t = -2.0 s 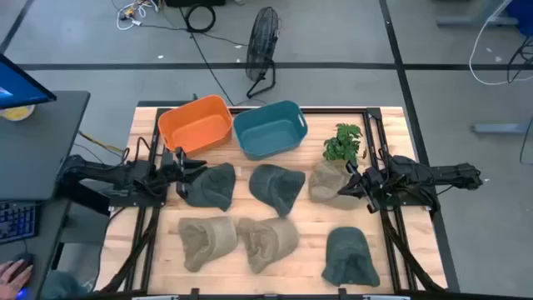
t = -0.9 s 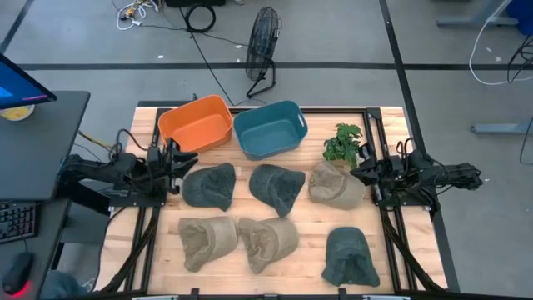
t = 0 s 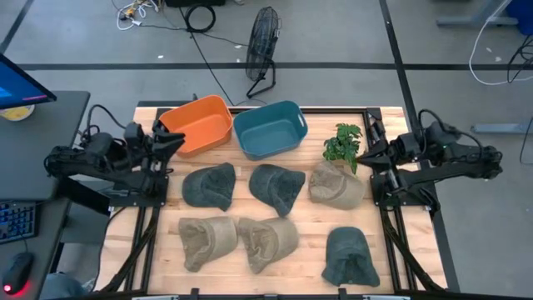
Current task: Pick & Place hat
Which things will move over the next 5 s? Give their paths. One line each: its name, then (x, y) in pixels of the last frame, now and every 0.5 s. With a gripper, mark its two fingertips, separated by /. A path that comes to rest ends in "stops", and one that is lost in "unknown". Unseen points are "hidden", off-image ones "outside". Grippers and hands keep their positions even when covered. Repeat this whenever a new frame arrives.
tan baseball cap: (336, 185) (336, 185) (336, 185) (336, 185) (336, 185) (336, 185) (336, 185) (336, 185) (338, 186) (332, 180) (300, 141)
robot's left gripper: (186, 135)/(185, 140) (185, 130)/(184, 134) (190, 130)/(189, 134) (202, 135)/(202, 138) (202, 134)/(202, 138) (204, 136)/(204, 144) (221, 135)/(222, 148) stops
robot's right gripper: (355, 161)/(354, 159) (342, 162)/(341, 160) (331, 161)/(331, 160) (323, 163)/(323, 162) (318, 187)/(317, 183) (319, 196)/(316, 186) (325, 193)/(324, 183) (326, 198)/(324, 188) (325, 198)/(324, 193) (327, 196)/(326, 196) (298, 156)/(297, 156)

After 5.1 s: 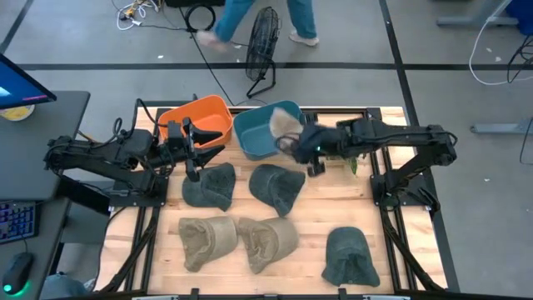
tan baseball cap: (293, 133) (270, 118) (268, 128) (271, 133) stops
robot's left gripper: (223, 134)/(225, 146) (223, 134)/(225, 146) (223, 134)/(225, 146) (223, 134)/(225, 146) (223, 134)/(225, 146) (225, 146)/(226, 157) (227, 175)/(227, 186) (234, 200)/(235, 211) (237, 212)/(238, 224) stops
robot's right gripper: (293, 141)/(293, 141) (273, 121)/(272, 120) (268, 126)/(268, 126) (269, 132)/(268, 131) (273, 135)/(270, 131) (287, 141)/(283, 132) (287, 183)/(285, 172) (277, 220)/(276, 209) (270, 230)/(271, 219) (261, 232)/(264, 221) (265, 232)/(266, 226)

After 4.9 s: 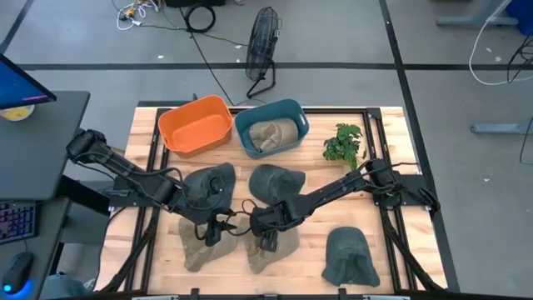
tan baseball cap: (268, 242) (279, 243) (294, 187) (278, 130) (274, 122) (274, 127) stops
robot's left gripper: (236, 215)/(236, 227) (238, 216)/(238, 228) (241, 217)/(241, 228) (242, 215)/(243, 227) (242, 212)/(244, 223) (242, 212)/(244, 223) (242, 212)/(244, 223) (240, 213)/(242, 224) (216, 221)/(219, 231) (194, 214)/(197, 225) (189, 214)/(192, 224)
robot's right gripper: (263, 231)/(265, 222) (272, 228)/(272, 228) (290, 176)/(290, 176) (281, 119)/(281, 119) (272, 109)/(272, 109) (272, 117)/(272, 117) (273, 121)/(273, 118) (274, 127)/(277, 118) (275, 131)/(278, 122) (273, 146)/(275, 136) (272, 150)/(274, 140)

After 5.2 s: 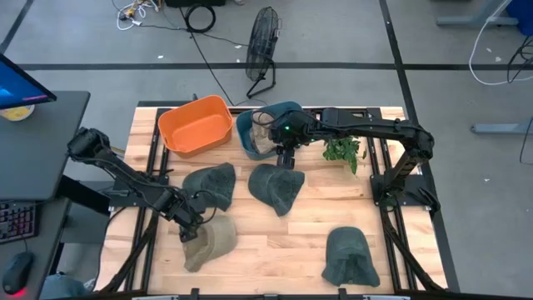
tan baseball cap: (207, 242) (209, 243) (217, 247) (235, 231) (248, 215) (251, 201) (251, 186) (257, 171) (269, 134) (271, 127) (272, 128)
robot's left gripper: (191, 215)/(194, 226) (194, 222)/(194, 222) (204, 227)/(204, 227) (221, 215)/(221, 215) (229, 204)/(229, 204) (234, 193)/(235, 194) (232, 182)/(233, 183) (232, 163)/(238, 170) (241, 152)/(247, 161) stops
robot's right gripper: (272, 150)/(274, 140) (272, 150)/(274, 140) (269, 159)/(270, 149) (267, 183)/(267, 174) (272, 202)/(271, 194) (270, 200)/(269, 193) (267, 184)/(267, 182) (270, 165)/(270, 165) (284, 130)/(284, 130) (300, 115)/(300, 115) (287, 120)/(287, 120)

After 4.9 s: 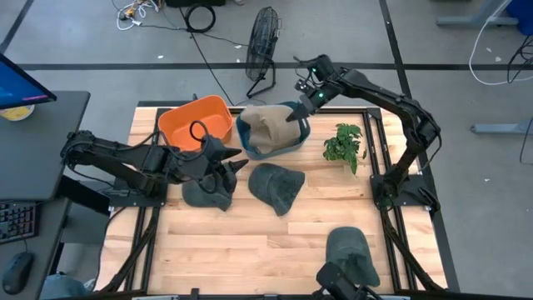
robot's left gripper: (242, 151)/(248, 160) (242, 151)/(248, 160) (242, 151)/(248, 160) (242, 151)/(248, 160) (242, 152)/(248, 161) (242, 152)/(248, 161) (242, 153)/(248, 161) (235, 159)/(242, 168) (204, 168)/(213, 172) (197, 184)/(207, 185) (198, 185)/(207, 185)
robot's right gripper: (287, 121)/(287, 121) (292, 126)/(292, 125) (287, 121)/(289, 120) (289, 111)/(293, 106) (290, 110)/(293, 104) (283, 122)/(283, 121) (280, 130)/(280, 130) (291, 122)/(292, 121) (295, 143)/(299, 135) (293, 157)/(296, 147) (292, 157)/(296, 148)

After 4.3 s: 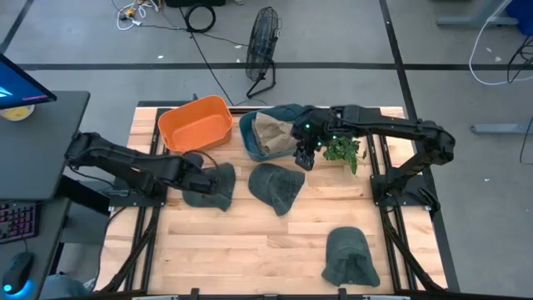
dark green baseball cap: (210, 187) (211, 187) (213, 187) (218, 183) (209, 156) (194, 132) (192, 119) (188, 126) (187, 132) (191, 133) (192, 134)
robot's left gripper: (196, 180)/(206, 182) (201, 185)/(211, 185) (201, 185)/(204, 185) (214, 183)/(215, 184) (197, 151)/(198, 151) (184, 129)/(184, 129) (188, 123)/(188, 123) (183, 128)/(184, 127) (180, 135)/(183, 134) (181, 136)/(189, 133) (198, 127)/(206, 128)
robot's right gripper: (293, 155)/(297, 145) (293, 157)/(296, 148) (292, 157)/(296, 148) (292, 157)/(296, 148) (292, 157)/(296, 148) (292, 164)/(295, 154) (292, 172)/(294, 162) (292, 175)/(294, 165) (292, 175)/(294, 165) (292, 175)/(294, 165) (296, 181)/(297, 171)

